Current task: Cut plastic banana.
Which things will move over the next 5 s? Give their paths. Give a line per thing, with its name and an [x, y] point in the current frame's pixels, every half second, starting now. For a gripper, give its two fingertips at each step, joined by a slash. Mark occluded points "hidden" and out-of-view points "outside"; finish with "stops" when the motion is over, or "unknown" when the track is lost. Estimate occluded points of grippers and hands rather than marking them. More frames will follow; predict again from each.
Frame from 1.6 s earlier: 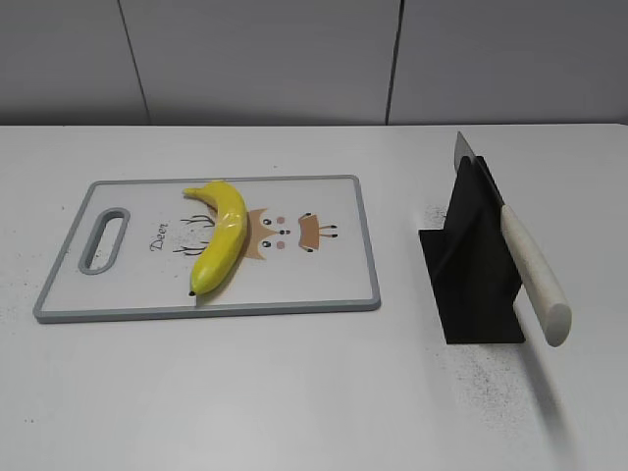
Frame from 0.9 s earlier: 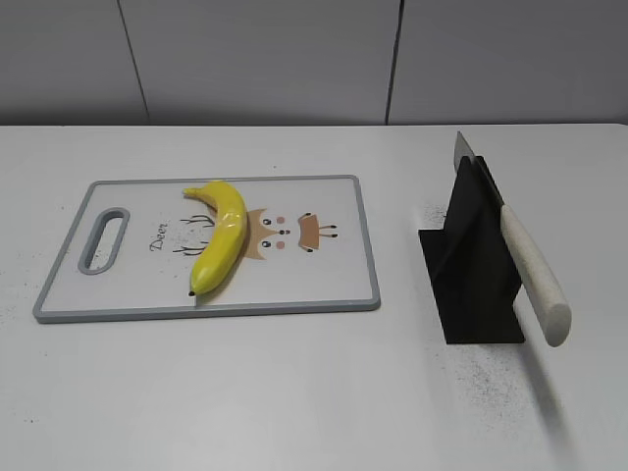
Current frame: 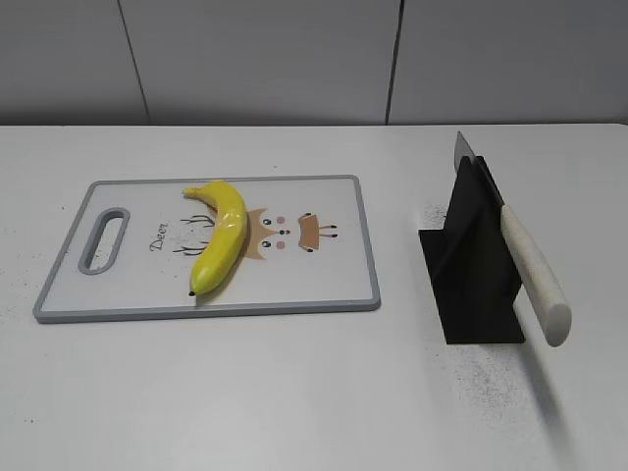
white-handled knife: [511, 230] [511, 230] [511, 230] [511, 230] [511, 230] [516, 224] [511, 204] [476, 136] [440, 69] [335, 96] [243, 122]
robot's left gripper: outside outside outside outside outside outside outside outside outside outside [51, 85]/[66, 129]
robot's right gripper: outside outside outside [602, 242]/outside [512, 298]/[583, 287] [521, 307]/[541, 306] [532, 274]/[554, 273] [547, 170]/[569, 168] [484, 128]/[500, 120] [406, 122]/[413, 111] [347, 145]/[346, 133]

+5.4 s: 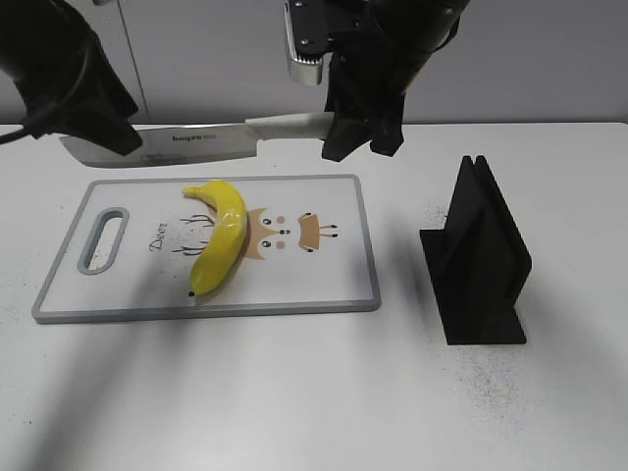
white-handled knife: [224, 140] [230, 140] [243, 148] [252, 187] [247, 162] [243, 124] [262, 122] [309, 61] [364, 48] [432, 95] [510, 143]
robot's left gripper: [135, 111]/[135, 152] [143, 141]/[143, 150] [159, 162]/[159, 163] [182, 212]/[182, 213] [168, 171]/[168, 173] [149, 128]/[149, 129] [156, 83]/[166, 130] [42, 50]/[90, 77] outside/[20, 166] outside outside
robot's right gripper: [331, 156]/[329, 144] [331, 154]/[329, 142] [336, 170]/[335, 159] [340, 232]/[339, 222] [342, 192]/[341, 182] [350, 147]/[348, 136] [358, 150]/[356, 139] [359, 106]/[369, 100] [377, 111]/[392, 108] [439, 161]/[457, 160] [529, 182]/[549, 182]

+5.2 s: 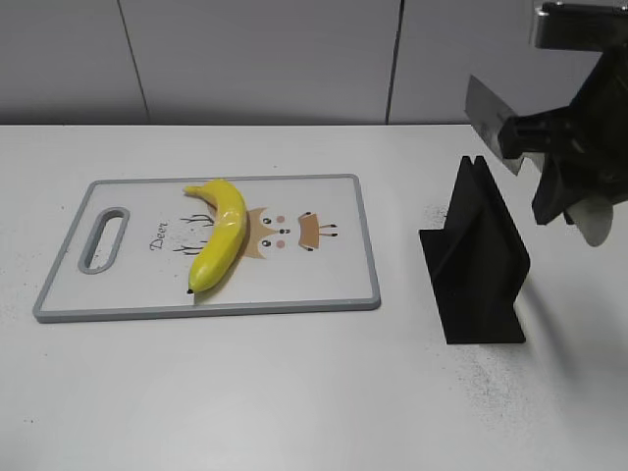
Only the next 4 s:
white-handled knife: [536, 158] [534, 177] [539, 164] [530, 177] [517, 210] [511, 232] stops
robot's right gripper: [544, 206]/[565, 206] [542, 228]/[564, 229] [542, 225]/[563, 226] [541, 217]/[562, 218] [531, 299]/[551, 300] [502, 299]/[571, 303] [593, 235]/outside outside outside

